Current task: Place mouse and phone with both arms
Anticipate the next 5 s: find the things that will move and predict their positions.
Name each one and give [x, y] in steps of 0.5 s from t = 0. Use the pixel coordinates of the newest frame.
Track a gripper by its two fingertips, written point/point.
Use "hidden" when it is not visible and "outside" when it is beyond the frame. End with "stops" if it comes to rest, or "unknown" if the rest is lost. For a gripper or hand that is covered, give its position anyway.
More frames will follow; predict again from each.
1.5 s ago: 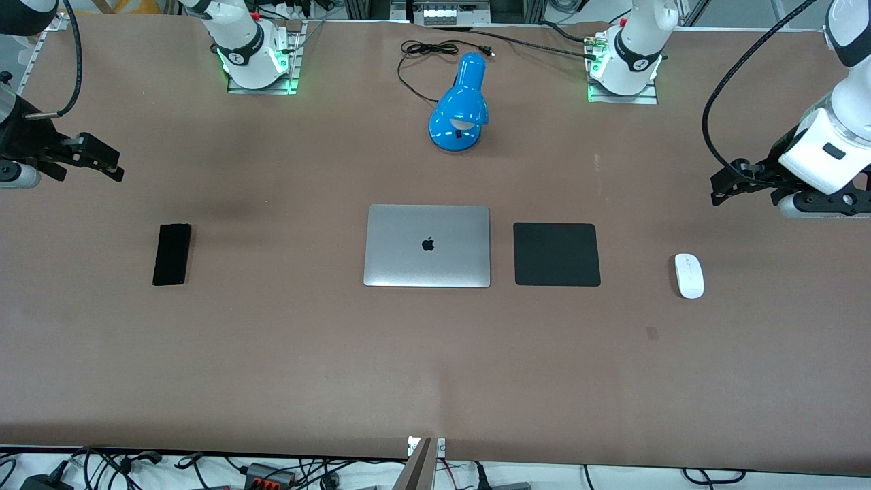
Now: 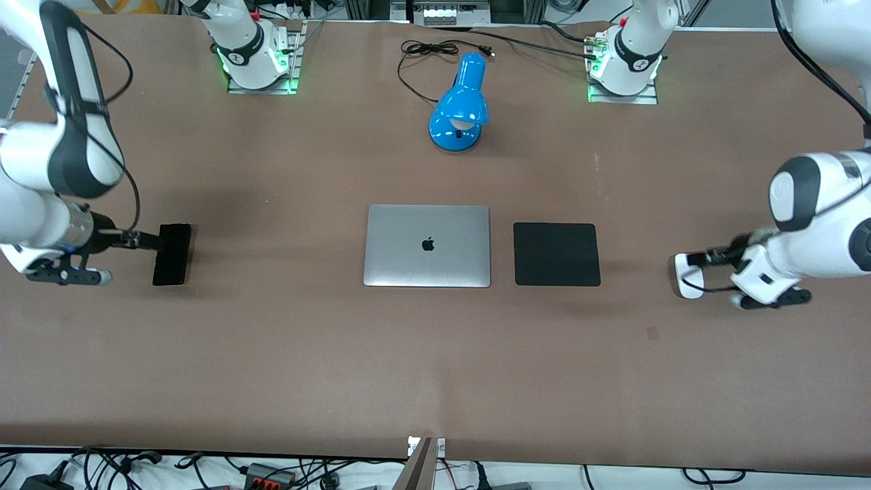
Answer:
black phone: [171, 255] [171, 255] [171, 255] [171, 254] [171, 254] [190, 255] [235, 259] [273, 257] [305, 250] [331, 245] [331, 245]
white computer mouse: [689, 275] [689, 275] [689, 275] [677, 272] [643, 262] [611, 257] [580, 259] [568, 260] stops
robot's left gripper: [688, 259]/[728, 254] [685, 284]/[722, 284] [668, 280]/[704, 283] [675, 283]/[698, 285] [667, 271]/[692, 276] [570, 260]/[593, 264] [556, 264]/[578, 267] [551, 264]/[584, 266] [579, 266]/[618, 267] [648, 267]/[696, 267] [670, 251]/[723, 249]
robot's right gripper: [117, 242]/[158, 245] [144, 258]/[178, 262] [149, 257]/[183, 262] [153, 256]/[185, 261] [157, 254]/[184, 258] [157, 254]/[184, 256] [200, 267]/[230, 266] [282, 258]/[312, 259] [305, 249]/[333, 253] [315, 246]/[343, 249] [306, 253]/[342, 256]

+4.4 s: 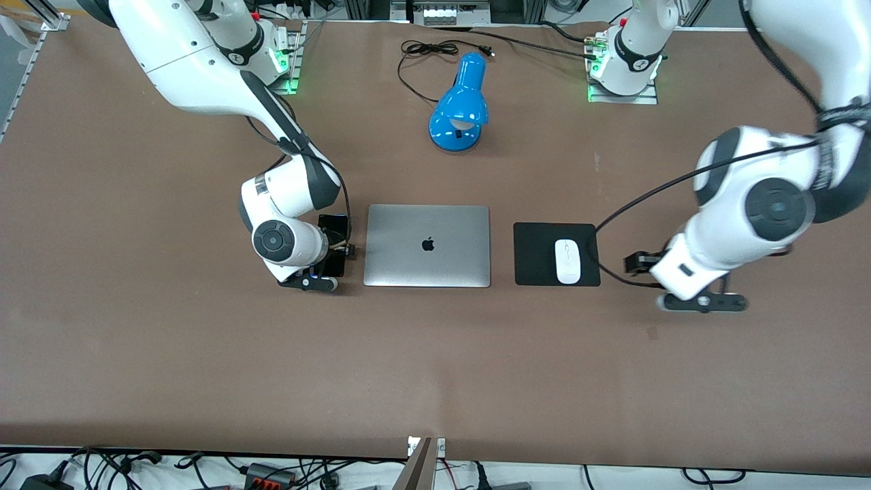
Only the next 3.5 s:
robot's left gripper: [635, 271]/[682, 271] [672, 252]/[725, 250] [668, 241]/[721, 240] [684, 228]/[736, 228] [734, 194]/[782, 189] [710, 186]/[763, 187] [706, 186]/[760, 188] [712, 194]/[768, 196]
robot's right gripper: [315, 247]/[343, 250] [310, 249]/[345, 253] [250, 253]/[294, 255] [127, 259]/[177, 260] [62, 248]/[117, 249] [36, 231]/[94, 232] [56, 197]/[110, 199] [57, 184]/[111, 186]

